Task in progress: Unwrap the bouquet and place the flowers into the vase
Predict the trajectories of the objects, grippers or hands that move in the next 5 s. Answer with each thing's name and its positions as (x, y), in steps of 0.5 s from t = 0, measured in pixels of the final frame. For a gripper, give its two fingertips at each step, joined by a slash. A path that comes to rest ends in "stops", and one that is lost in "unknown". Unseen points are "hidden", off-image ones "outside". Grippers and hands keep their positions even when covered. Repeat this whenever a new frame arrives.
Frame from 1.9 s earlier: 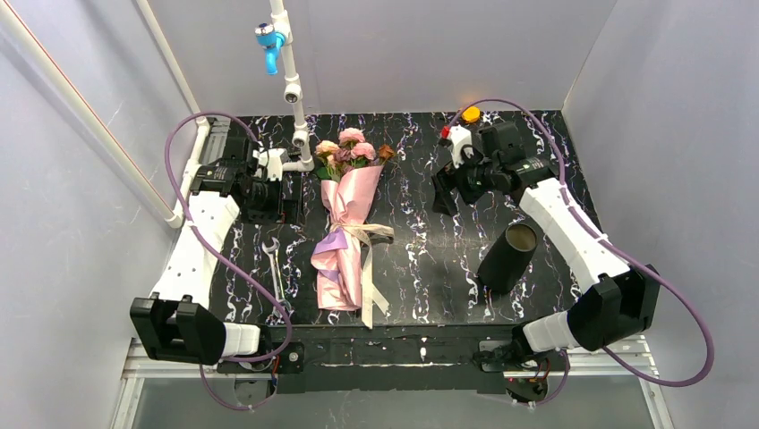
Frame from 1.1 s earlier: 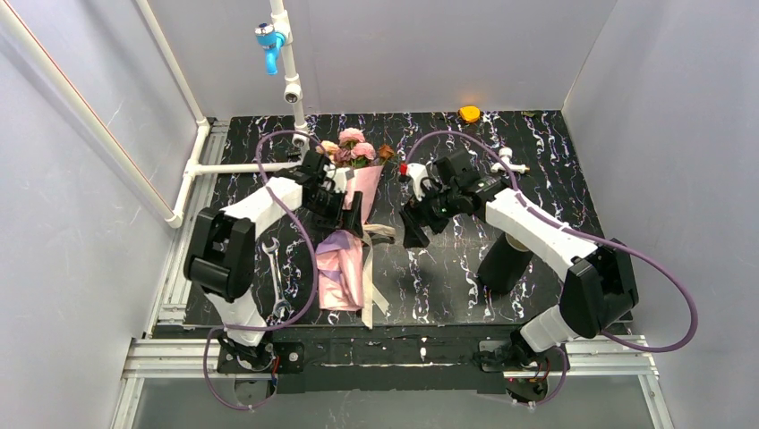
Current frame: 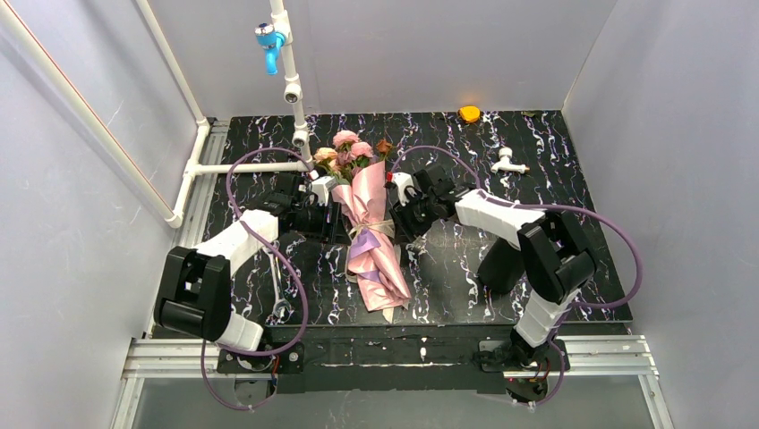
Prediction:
robot's left gripper: (338, 240)/(350, 244) (338, 248)/(344, 249) (338, 256)/(344, 258) (342, 259)/(352, 261) (345, 255)/(353, 257) (337, 246)/(337, 246) (332, 239)/(332, 239) (338, 242)/(341, 247) (344, 234)/(347, 247) (352, 236)/(353, 255) (356, 238)/(355, 257)
robot's right gripper: (395, 242)/(404, 233) (395, 240)/(402, 234) (392, 244)/(400, 236) (395, 240)/(395, 240) (397, 242)/(397, 242) (401, 232)/(401, 232) (406, 233)/(406, 233) (412, 235)/(412, 235) (413, 240)/(413, 240) (405, 250)/(412, 241) (403, 244)/(406, 241)

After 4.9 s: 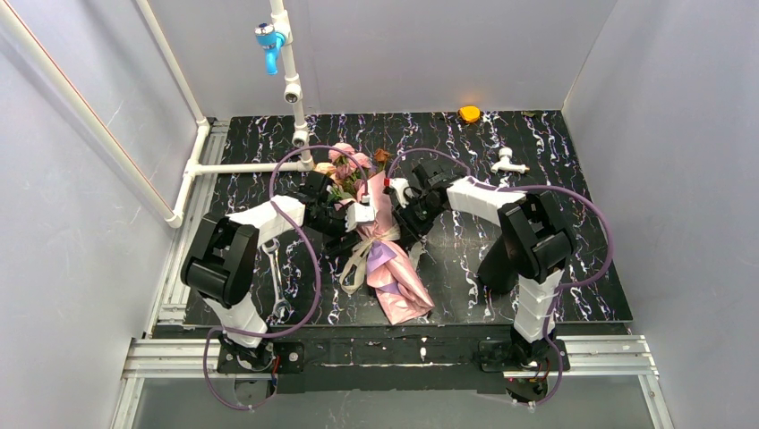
pink-wrapped flower bouquet: (374, 230) (376, 230) (376, 230) (369, 226) (363, 225) (347, 222) stops
robot's left gripper: (354, 235)/(354, 254) (361, 238)/(359, 257) (359, 244)/(359, 244) (336, 235)/(336, 235) (305, 237)/(305, 237) (285, 235)/(285, 235) (298, 237)/(298, 237) (301, 237)/(301, 237) (293, 237)/(293, 237) (267, 238)/(267, 238) (273, 237)/(274, 242)
robot's right gripper: (402, 246)/(407, 239) (403, 245)/(405, 242) (405, 245)/(405, 245) (411, 241)/(411, 241) (427, 237)/(427, 237) (439, 241)/(439, 241) (402, 253)/(412, 236) (376, 247)/(382, 237) (400, 241)/(400, 241) (418, 244)/(418, 244) (429, 248)/(437, 237)

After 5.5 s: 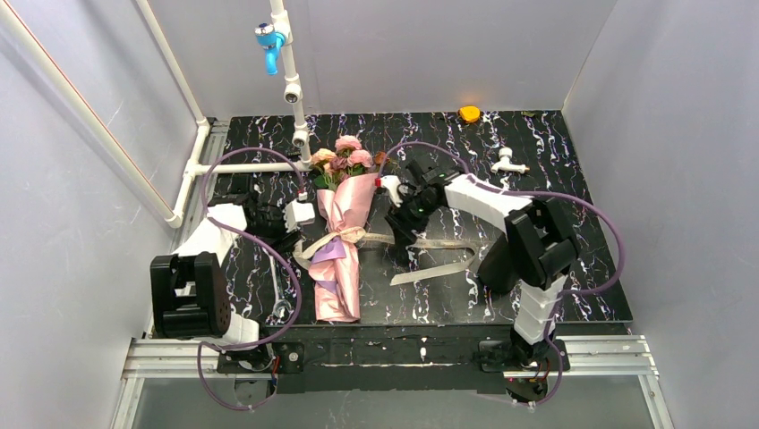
robot's left gripper: (294, 233)/(296, 248) (292, 221)/(296, 237) (310, 224)/(312, 242) (317, 241)/(317, 242) (290, 234)/(290, 234) (265, 231)/(265, 231) (268, 221)/(272, 233) (314, 213)/(316, 233) (325, 224)/(326, 239) (329, 227)/(329, 227) (338, 224)/(338, 224)
robot's right gripper: (397, 247)/(405, 232) (379, 241)/(384, 232) (383, 242)/(383, 242) (390, 242)/(390, 242) (419, 242)/(419, 242) (429, 241)/(429, 241) (423, 246)/(431, 234) (379, 212)/(391, 201) (337, 207)/(343, 203) (352, 213)/(352, 213) (356, 215)/(356, 215)

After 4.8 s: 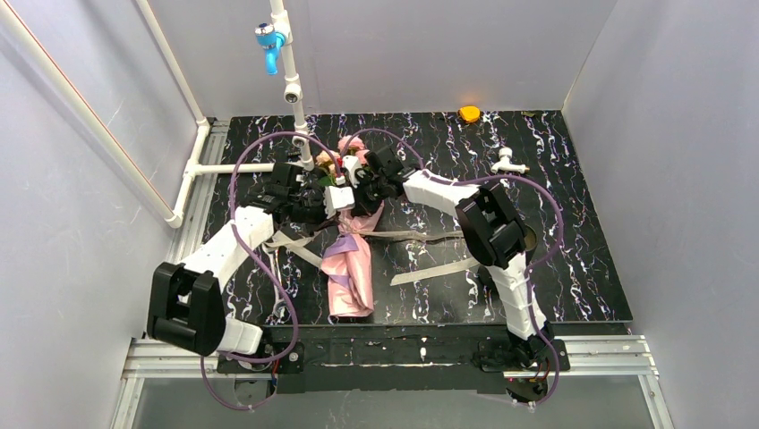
robot's left gripper: (340, 221)/(340, 221) (324, 237)/(324, 237) (346, 227)/(346, 227) (333, 214)/(338, 230) (367, 243)/(366, 252) (373, 241)/(373, 248) (376, 236)/(376, 236) (377, 233)/(377, 233) (370, 233)/(370, 233) (357, 254)/(355, 265) (368, 225)/(368, 228)
robot's right gripper: (354, 214)/(354, 214) (363, 220)/(363, 220) (364, 222)/(364, 222) stops

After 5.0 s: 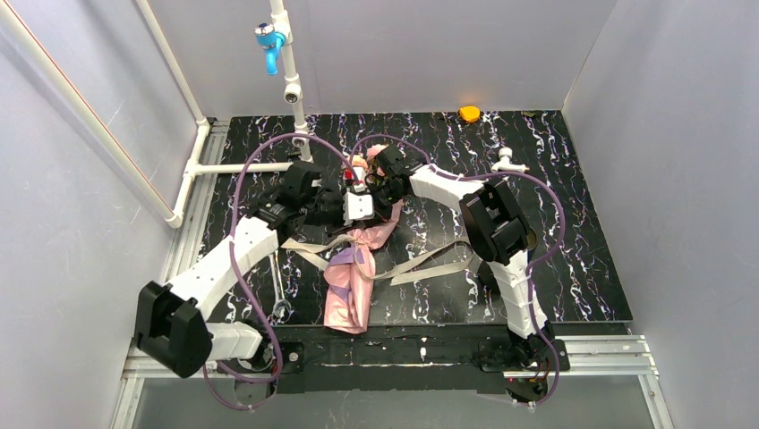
robot's left gripper: (367, 219)/(367, 224) (365, 233)/(365, 239) (362, 242)/(361, 249) (363, 240)/(363, 240) (364, 238)/(364, 238) (370, 220)/(370, 222) (362, 227)/(362, 235) (357, 240)/(357, 245) (366, 236)/(366, 236) (367, 215)/(367, 221) (349, 227)/(351, 236)

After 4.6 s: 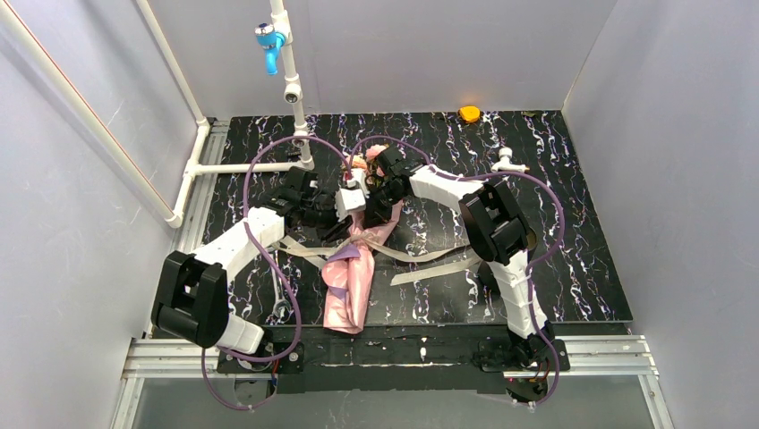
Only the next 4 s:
robot's left gripper: (349, 225)/(351, 234) (349, 227)/(351, 234) (349, 226)/(350, 231) (355, 229)/(356, 234) (357, 235)/(357, 236) (360, 227)/(361, 232) (361, 233)/(363, 240) stops
robot's right gripper: (366, 228)/(366, 228) (364, 231)/(367, 223) (372, 213)/(378, 205) (369, 236)/(373, 227) (380, 245)/(382, 237) (376, 247)/(376, 236) (378, 250)/(378, 247) stops

